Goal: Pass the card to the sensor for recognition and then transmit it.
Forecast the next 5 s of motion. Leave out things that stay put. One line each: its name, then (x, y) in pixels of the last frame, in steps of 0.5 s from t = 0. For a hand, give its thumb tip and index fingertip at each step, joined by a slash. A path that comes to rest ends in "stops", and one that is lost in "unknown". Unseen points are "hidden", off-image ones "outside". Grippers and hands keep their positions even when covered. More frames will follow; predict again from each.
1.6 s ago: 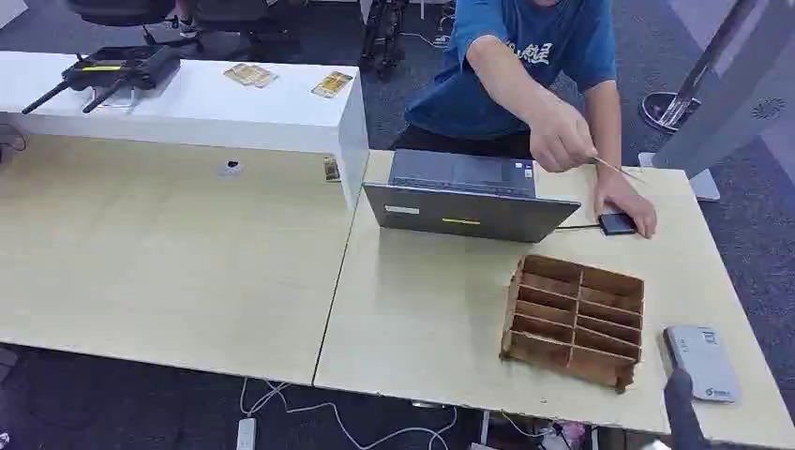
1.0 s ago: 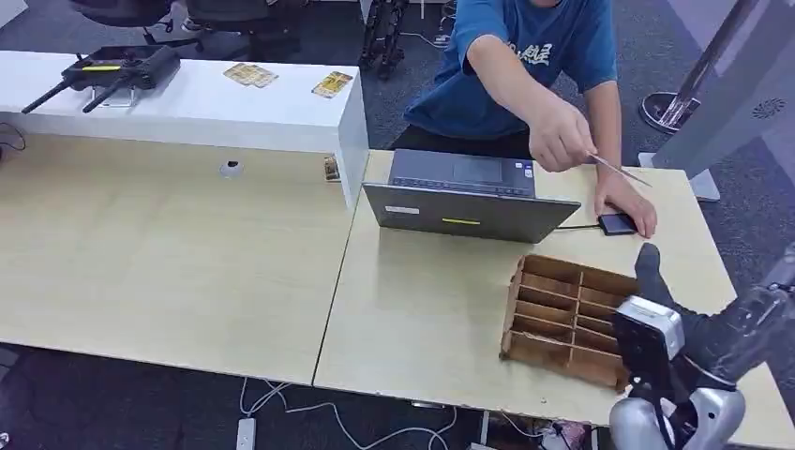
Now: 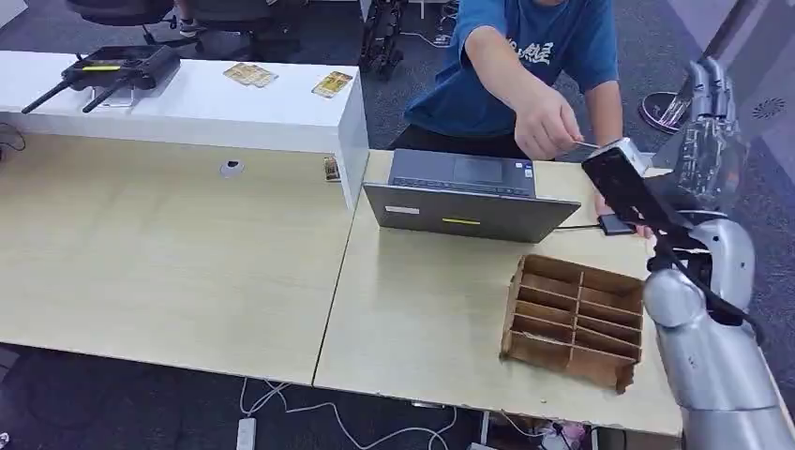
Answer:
yellow printed card: (599, 148) (600, 149) (601, 151) (607, 148) (622, 141) (627, 142) (625, 137) (631, 123) (646, 133) (709, 175) (750, 204)
robot hand: (634, 170)/(694, 65) (629, 170)/(688, 69) (625, 170)/(682, 73) (624, 167)/(675, 88) (630, 152)/(659, 115) (635, 140)/(646, 123) (642, 136)/(652, 121) (653, 122)/(666, 117) (665, 133)/(679, 128) (728, 178)/(749, 178) outside
human hand on the left: (573, 143)/(581, 139) (573, 141)/(582, 138) (574, 139)/(582, 136) (578, 137)/(587, 134) (590, 132)/(597, 128) (569, 95)/(578, 90) (522, 29)/(533, 23) (503, 1)/(514, 0) (496, 5)/(506, 1) (486, 2)/(496, 0) outside

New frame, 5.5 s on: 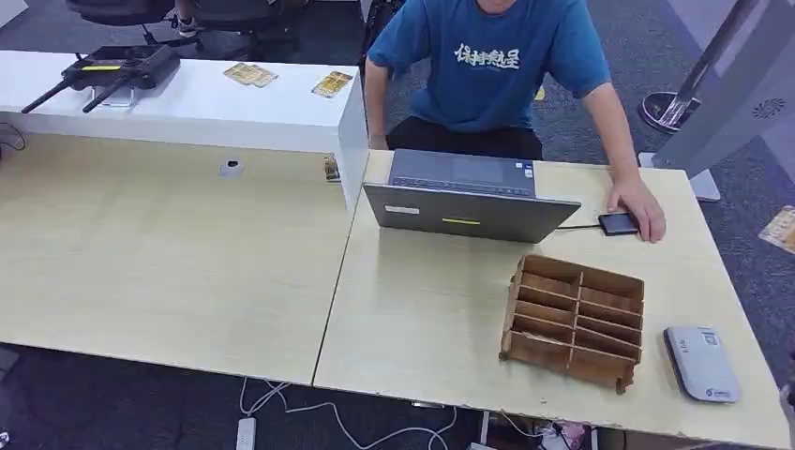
yellow printed card: (791, 234) (793, 271) hidden (791, 322) (785, 337) (774, 349) (762, 361) (758, 371) (755, 377) (748, 374) (739, 367)
robot hand: outside outside outside outside outside outside (770, 369)/(790, 369) (770, 375)/(791, 375) (767, 382)/(789, 382) (761, 377)/(782, 377) (752, 368)/(773, 368)

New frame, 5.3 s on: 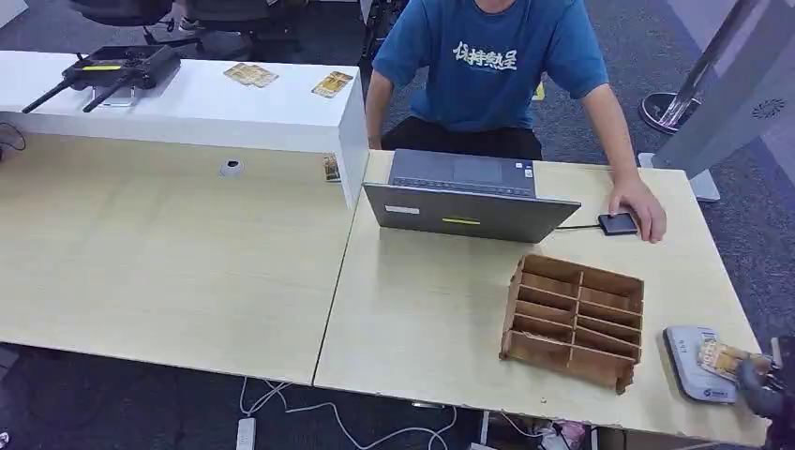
yellow printed card: (733, 363) (740, 334) (746, 305) (759, 272) (741, 249) (716, 216) (666, 163) (626, 134) (607, 123) (594, 119) (513, 88)
robot hand: (747, 363)/(768, 363) (754, 335)/(775, 335) (762, 307)/(782, 307) (772, 276)/(788, 273) (746, 252)/(764, 249) (720, 217)/(737, 211) (669, 162)/(684, 153) (628, 133)/(641, 122) (605, 127)/(619, 114) (592, 128)/(609, 103) (579, 141)/(619, 79)
human hand on the left: outside outside outside (405, 154)/(391, 160) (474, 124)/(469, 137) (537, 114)/(536, 135) (563, 91)/(569, 93) (587, 97)/(579, 109) (591, 113)/(579, 131) (580, 113)/(574, 125) (499, 83)/(495, 99)

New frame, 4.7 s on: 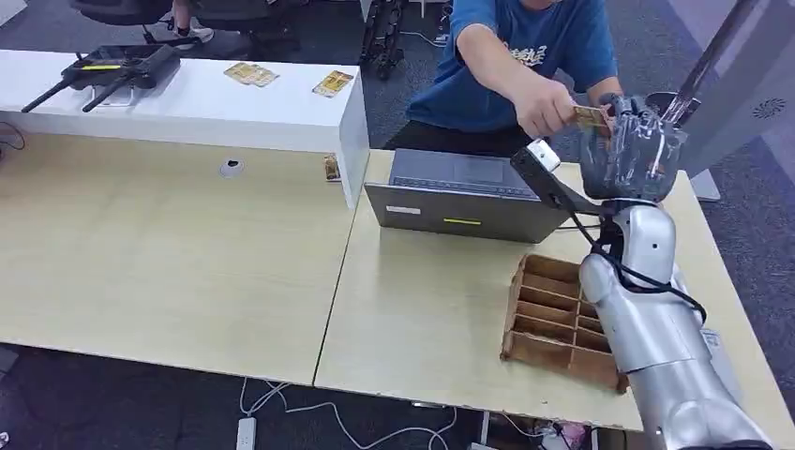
yellow printed card: (589, 118) (462, 67) (332, 83) stops
robot hand: (588, 129)/(606, 98) (574, 149)/(627, 66) (570, 152)/(622, 67) (568, 168)/(626, 87) (573, 183)/(640, 104) (596, 213)/(677, 142) (612, 237)/(696, 170) (614, 284)/(700, 226) (607, 329)/(689, 275) (596, 360)/(674, 305) (580, 392)/(655, 336)
human hand on the left: (575, 111)/(570, 122) (448, 65)/(445, 83) (329, 67)/(319, 70) outside outside outside outside outside outside outside outside
human hand on the right: outside outside outside outside (598, 209)/(640, 232) (599, 211)/(639, 236) (599, 212)/(639, 237) (599, 212)/(640, 237) (602, 212)/(639, 237) (612, 211)/(639, 238) (617, 214)/(640, 239)

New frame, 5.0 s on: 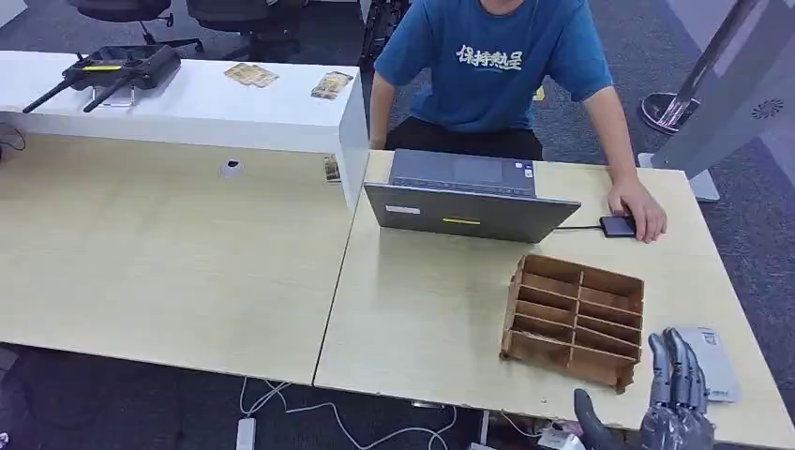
robot hand: (580, 392)/(655, 336) (565, 402)/(637, 344) (553, 402)/(619, 343) (545, 400)/(609, 341) (517, 384)/(568, 320) (506, 374)/(545, 309) (504, 368)/(534, 304) (504, 364)/(527, 300) (502, 360)/(522, 296) (503, 360)/(523, 297) (512, 363)/(532, 299)
human hand on the right: (617, 214)/(640, 239) (610, 215)/(642, 240) (615, 216)/(641, 235) (610, 216)/(642, 234) (603, 216)/(644, 242) stops

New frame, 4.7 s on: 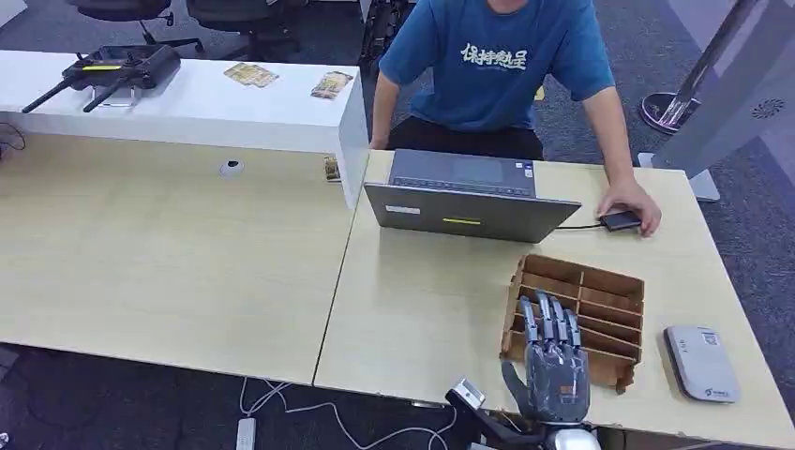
robot hand: (506, 360)/(524, 298) (517, 364)/(537, 300) (520, 364)/(541, 299) (523, 363)/(546, 298) (527, 362)/(551, 297) stops

